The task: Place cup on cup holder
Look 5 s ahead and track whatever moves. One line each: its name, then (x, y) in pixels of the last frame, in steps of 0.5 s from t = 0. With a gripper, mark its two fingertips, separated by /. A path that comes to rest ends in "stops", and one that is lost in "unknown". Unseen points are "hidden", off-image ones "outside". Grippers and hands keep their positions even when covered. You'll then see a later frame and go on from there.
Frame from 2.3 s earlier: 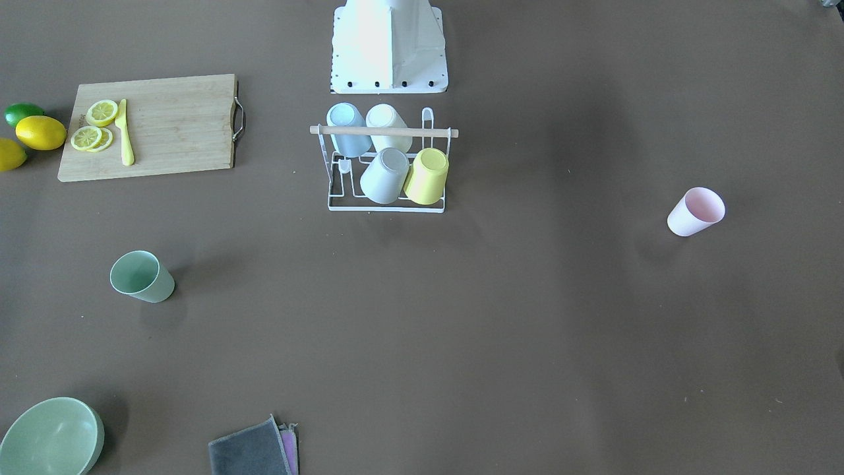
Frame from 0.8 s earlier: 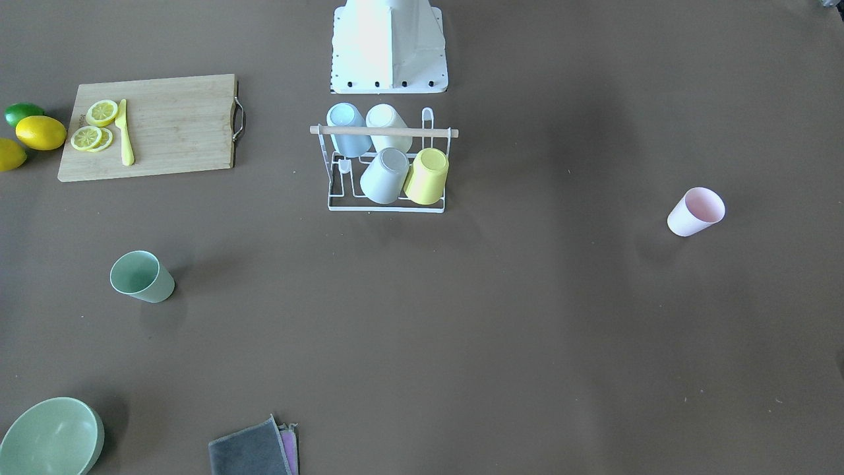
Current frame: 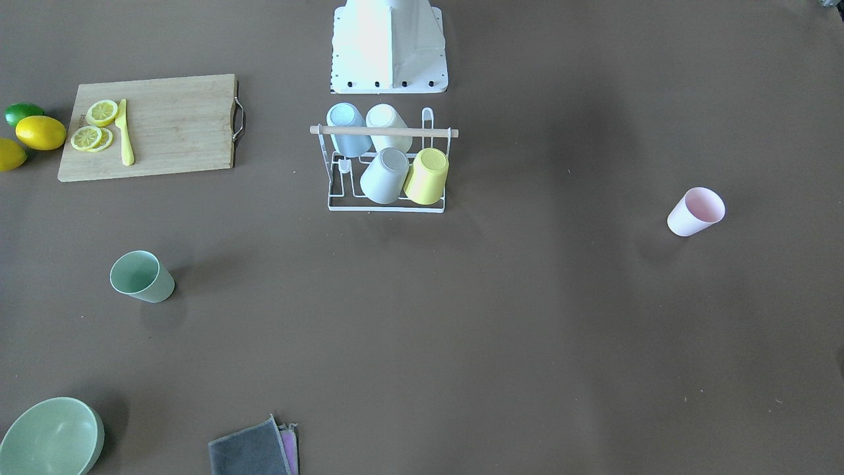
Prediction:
robot's left gripper: outside outside outside outside outside outside/(841, 181) outside/(807, 209) outside/(802, 222) (830, 253)/(771, 238) (785, 243)/(731, 228) (729, 224)/(682, 208)
robot's right gripper: outside outside outside outside outside (9, 181)/outside (112, 206)/(53, 232) (161, 245)/(104, 277) (183, 270)/(136, 313) (204, 262)/(170, 306) (207, 257)/(183, 302)

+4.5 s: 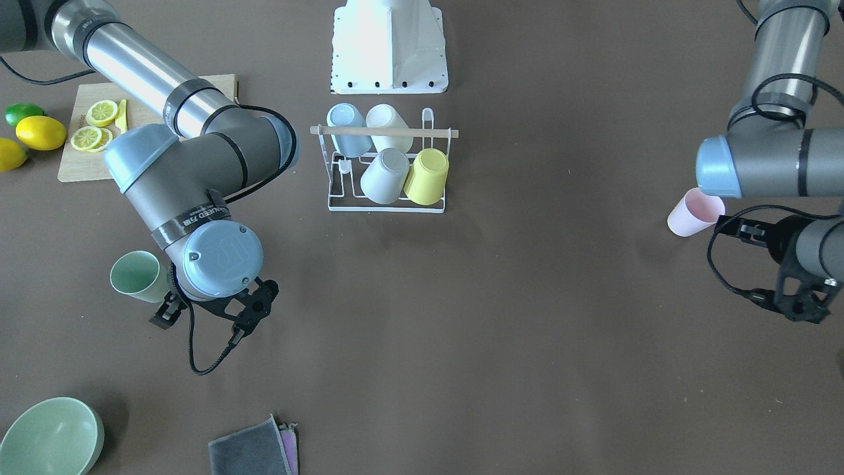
green cup: (142, 277) (142, 277) (142, 277) (142, 277) (140, 276) (138, 274) (134, 273) (124, 272) (114, 272) (107, 272) (86, 272)
robot's left gripper: (777, 241)/(724, 226) (728, 223)/(681, 207) (728, 220)/(684, 202) (728, 226)/(684, 209) (728, 229)/(683, 213) (725, 229)/(680, 217) (716, 230)/(672, 218) (711, 228)/(668, 216) stops
robot's right gripper: (205, 262)/(171, 306) (207, 257)/(184, 302) (197, 257)/(179, 304) (185, 252)/(169, 298) (174, 249)/(160, 294) (160, 251)/(149, 297) (153, 253)/(143, 299) (138, 255)/(126, 301) (134, 255)/(121, 301) (130, 254)/(117, 300) (117, 261)/(109, 295)

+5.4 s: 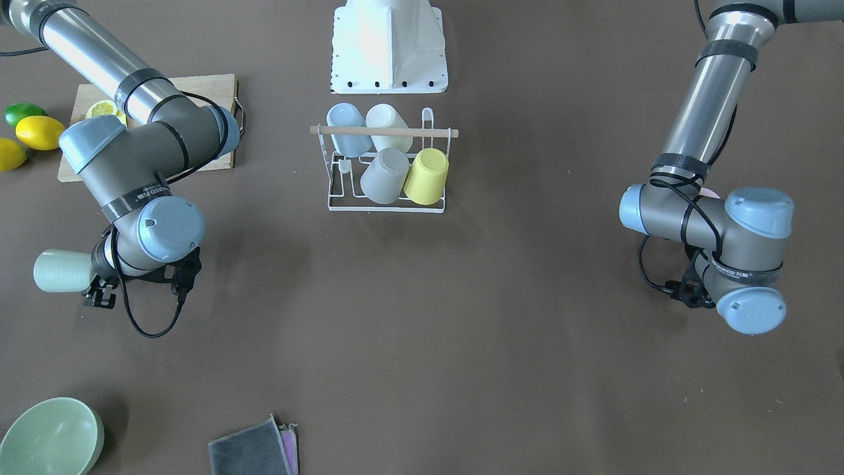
green cup: (65, 272) (21, 263) (4, 248) (4, 230) (8, 215) (36, 222) (63, 230) (96, 225) (140, 207) (208, 173) (273, 141)
pink cup: (695, 211) (699, 204) (705, 196) (712, 186) (713, 177) (676, 170) (639, 163) (619, 140) (591, 113) (519, 92) (452, 73)
robot's left gripper: (709, 223)/(668, 212) (704, 216)/(673, 208) (720, 201)/(687, 190) (738, 191)/(700, 178) (733, 197)/(693, 180) (695, 227)/(653, 203) (641, 207)/(599, 177) (623, 162)/(590, 126) (558, 131)/(534, 91) (483, 104)/(460, 68) (450, 92)/(426, 62)
robot's right gripper: (101, 257)/(92, 291) (65, 251)/(52, 286) (25, 229)/(6, 266) (24, 207)/(10, 246) (4, 199)/outside (33, 210)/(34, 249) (79, 212)/(71, 251) (123, 206)/(109, 245) (167, 169)/(162, 209) (198, 132)/(190, 172) (306, 111)/(297, 148)

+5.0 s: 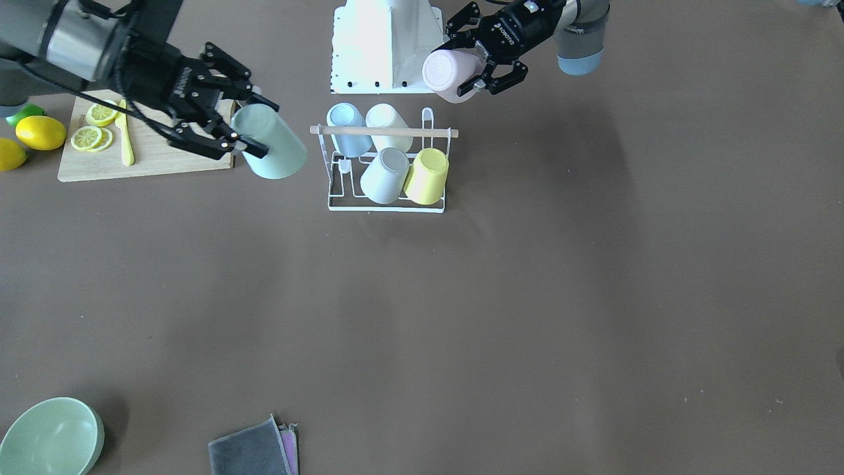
green cup: (269, 141) (317, 140) (337, 142) (339, 146) (342, 150) (343, 159) (342, 171) (342, 182) stops
pink cup: (454, 73) (434, 82) (426, 89) (426, 94) (426, 99) (425, 101) (423, 101) (422, 102) (424, 115) (426, 125) (426, 125)
robot's left gripper: (453, 92)/(429, 62) (431, 99)/(406, 72) (434, 111)/(408, 86) (436, 115)/(409, 90) (433, 118)/(407, 93) (428, 118)/(403, 94) (427, 118)/(402, 94) (426, 118)/(402, 94) (436, 116)/(404, 84) (439, 113)/(406, 79) (451, 131)/(412, 100)
robot's right gripper: (296, 113)/(286, 150) (346, 111)/(337, 147) (354, 123)/(347, 157) (359, 129)/(352, 160) (358, 130)/(352, 161) (356, 133)/(351, 163) (356, 128)/(349, 165) (355, 123)/(346, 166) (355, 121)/(347, 165) (356, 109)/(346, 153) (330, 99)/(312, 145)

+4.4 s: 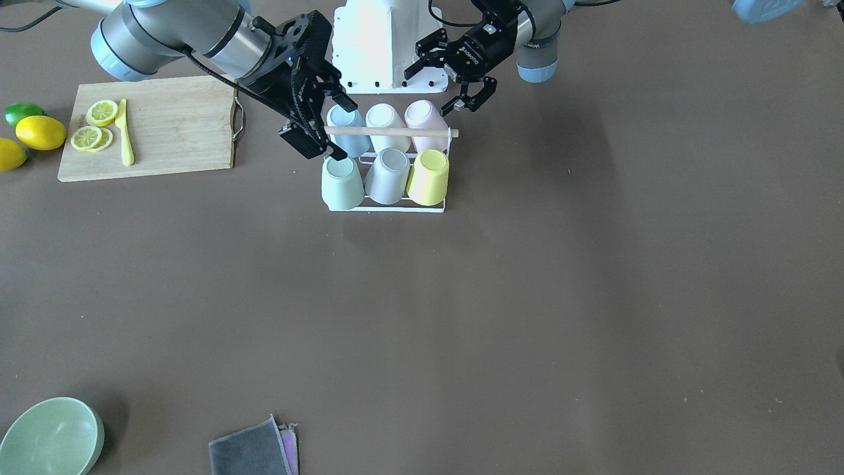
robot's left gripper: (439, 113)/(406, 80) (447, 126)/(410, 94) (484, 170)/(438, 142) (535, 236)/(487, 205) (560, 247)/(517, 215) (616, 235)/(570, 210) (736, 209)/(685, 200) (829, 186)/(778, 186) outside/(837, 162) outside outside
robot's right gripper: (357, 113)/(347, 157) (341, 95)/(326, 140) (247, 142)/(213, 186) (94, 180)/(35, 214) outside outside outside stops

